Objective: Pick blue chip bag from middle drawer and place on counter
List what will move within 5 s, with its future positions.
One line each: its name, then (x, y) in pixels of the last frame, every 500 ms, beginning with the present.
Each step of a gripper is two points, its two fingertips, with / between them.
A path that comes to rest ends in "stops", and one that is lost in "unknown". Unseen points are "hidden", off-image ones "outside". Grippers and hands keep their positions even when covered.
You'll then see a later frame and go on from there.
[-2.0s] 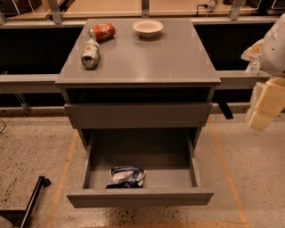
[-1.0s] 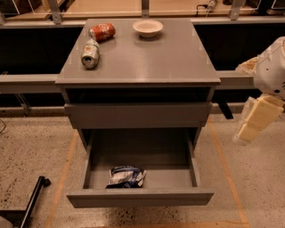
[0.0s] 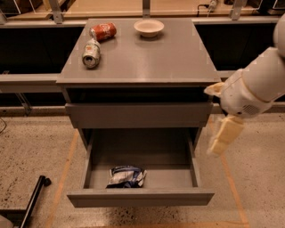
robot gripper: (212, 154)/(205, 91) (197, 160)/(193, 102) (193, 166)/(192, 107) (185, 176)/(188, 118) (178, 180)/(184, 125) (173, 181)/(181, 128) (167, 179)/(179, 129) (153, 178)/(168, 132) (139, 177)/(157, 134) (139, 178)/(156, 137) (136, 176)/(154, 138)

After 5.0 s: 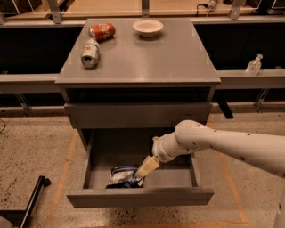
blue chip bag: (126, 178) (126, 178) (126, 178) (125, 178) (122, 179) (124, 174) (130, 163) (142, 147) (156, 126) (164, 97) (172, 69)
robot gripper: (136, 176)/(154, 138) (131, 181)/(147, 147) (126, 187)/(141, 155) (123, 184)/(133, 163) (122, 177)/(124, 171) (125, 171)/(128, 166) (132, 161)/(135, 156) (145, 145)/(148, 140) (159, 123)/(163, 118) (167, 90)/(170, 85) (171, 57)/(175, 51)

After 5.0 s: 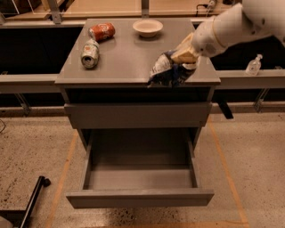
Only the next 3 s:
blue chip bag: (172, 69) (174, 53) (174, 55) (167, 54) (163, 54) (159, 57) (156, 61)
robot gripper: (171, 57)/(175, 51) (173, 41)/(176, 36) (173, 43)/(176, 38) (167, 44)/(171, 39) (164, 45)/(168, 40) (160, 51)/(168, 38) (155, 63)/(175, 28)

